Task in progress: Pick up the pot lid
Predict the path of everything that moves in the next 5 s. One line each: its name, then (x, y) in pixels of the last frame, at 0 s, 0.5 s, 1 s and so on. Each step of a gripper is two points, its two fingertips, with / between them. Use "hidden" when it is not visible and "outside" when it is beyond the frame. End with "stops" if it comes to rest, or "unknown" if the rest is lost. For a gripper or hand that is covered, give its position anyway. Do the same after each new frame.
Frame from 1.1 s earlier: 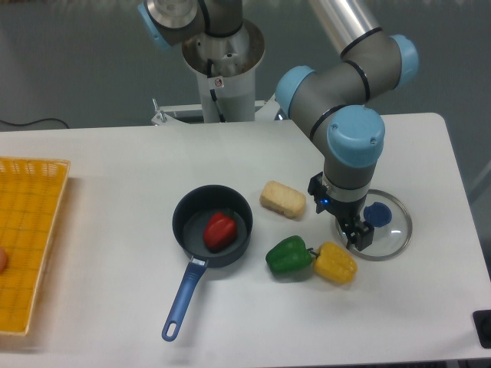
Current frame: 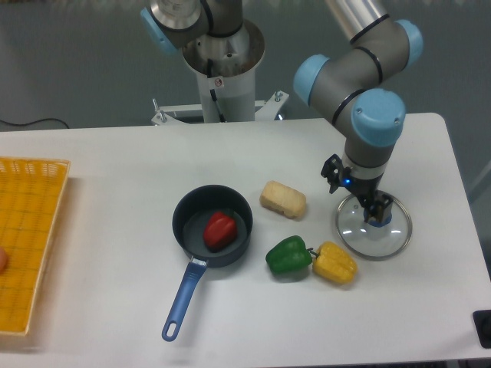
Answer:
gripper: (367, 219)/(334, 193) (378, 203)/(337, 190) (393, 201)/(353, 202) (405, 208)/(368, 216) (401, 213)/(365, 223) (397, 217)/(361, 227) (395, 214)/(359, 225) (395, 214)/(358, 224) (390, 213)/(356, 222) (390, 211)/(358, 220) (387, 213)/(359, 220)

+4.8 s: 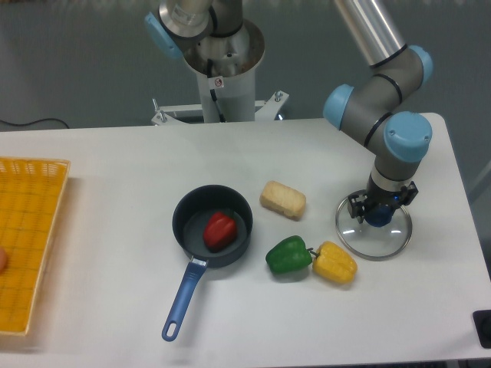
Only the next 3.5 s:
glass pot lid with blue knob: (374, 225) (374, 225) (374, 225) (375, 225) (377, 225) (375, 225) (368, 224) (362, 223)
gripper: (388, 212)/(359, 220) (388, 212)/(360, 219) (388, 212)/(360, 220) (388, 212)/(364, 219) (387, 212)/(364, 219) (389, 211)/(367, 217) (380, 213)/(358, 219) (374, 210)/(351, 215)

